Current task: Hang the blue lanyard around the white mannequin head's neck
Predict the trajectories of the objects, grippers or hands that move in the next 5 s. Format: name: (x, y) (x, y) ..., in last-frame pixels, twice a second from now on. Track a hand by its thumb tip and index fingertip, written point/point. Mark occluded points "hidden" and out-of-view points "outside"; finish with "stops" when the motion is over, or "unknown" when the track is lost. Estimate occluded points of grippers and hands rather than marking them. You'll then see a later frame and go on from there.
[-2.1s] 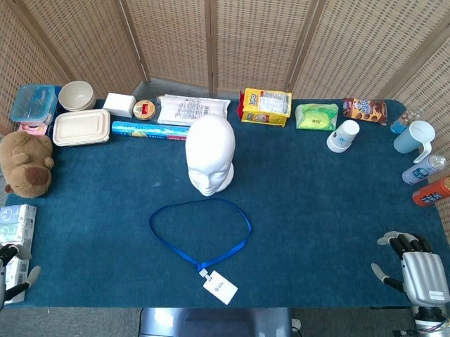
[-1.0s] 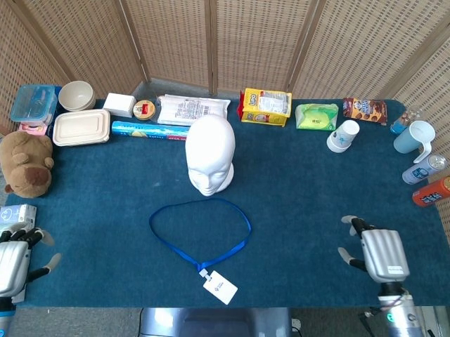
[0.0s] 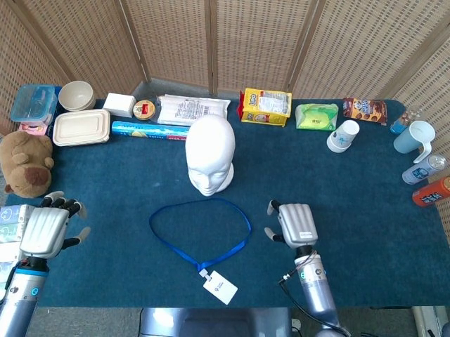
left robot hand: (89, 228)/(84, 217) (86, 228)/(82, 217) (82, 230)/(78, 220) (80, 231)/(76, 221) (80, 232)/(76, 222) (81, 232)/(77, 221) (82, 232)/(77, 221) (81, 232)/(77, 222) (80, 233)/(76, 223) stops
right robot hand: (266, 229)/(269, 214) (252, 229)/(255, 215) (245, 225)/(248, 212) (244, 223)/(247, 210) (245, 221)/(248, 208) (248, 217)/(251, 206) (251, 214)/(253, 206) (251, 213)/(253, 207) (250, 213)/(251, 208) stops

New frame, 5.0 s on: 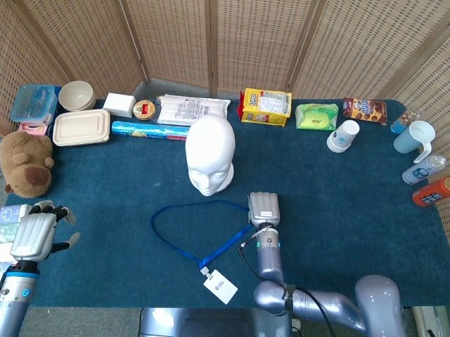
left robot hand: (79, 234)/(74, 224) (91, 231)/(88, 220) (123, 223)/(120, 210) (144, 218)/(142, 207) (156, 215)/(155, 206) (161, 215)/(160, 206) stops

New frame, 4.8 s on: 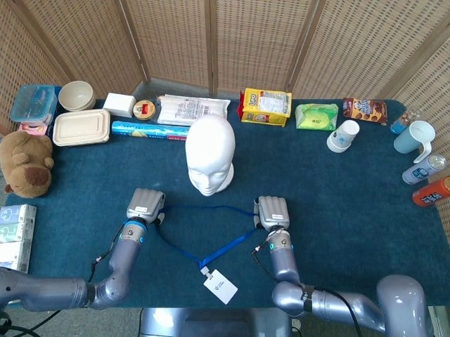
blue lanyard with badge: (207, 250) (207, 251) (207, 251) (206, 250) (205, 248) (204, 226) (201, 197) (198, 176) (198, 165) (201, 155) (205, 149)
left robot hand: (163, 214)/(162, 207) (160, 214)/(161, 209) (159, 214)/(161, 210) (158, 212)/(159, 209) (158, 207)/(158, 203) (156, 192)/(156, 188) (153, 168)/(153, 164) (149, 146)/(149, 142) (150, 135)/(149, 130) (149, 128)/(148, 124) (148, 127)/(148, 124)
right robot hand: (256, 216)/(256, 213) (256, 217)/(257, 213) (256, 217)/(257, 213) (254, 217)/(254, 213) (247, 218)/(246, 214) (247, 209)/(246, 205) (245, 190)/(244, 186) (240, 167)/(240, 162) (242, 142)/(242, 138) (250, 121)/(250, 116) (260, 112)/(261, 108)

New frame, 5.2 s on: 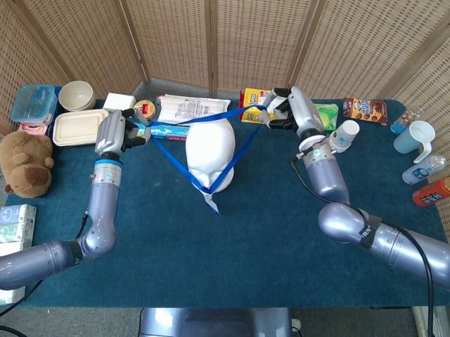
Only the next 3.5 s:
blue lanyard with badge: (207, 148) (208, 148) (211, 157) (213, 173) (213, 178) stops
left robot hand: (149, 128)/(148, 124) (152, 129)/(151, 126) (158, 135)/(148, 120) (165, 142)/(144, 105) (150, 154)/(132, 108) (112, 184)/(95, 135) (63, 218)/(41, 169) (38, 253)/(18, 212)
right robot hand: (264, 111)/(265, 107) (263, 109)/(264, 106) (262, 111)/(261, 102) (255, 116)/(257, 93) (256, 120)/(261, 89) (284, 146)/(285, 116) (330, 190)/(332, 165) (366, 225)/(369, 204)

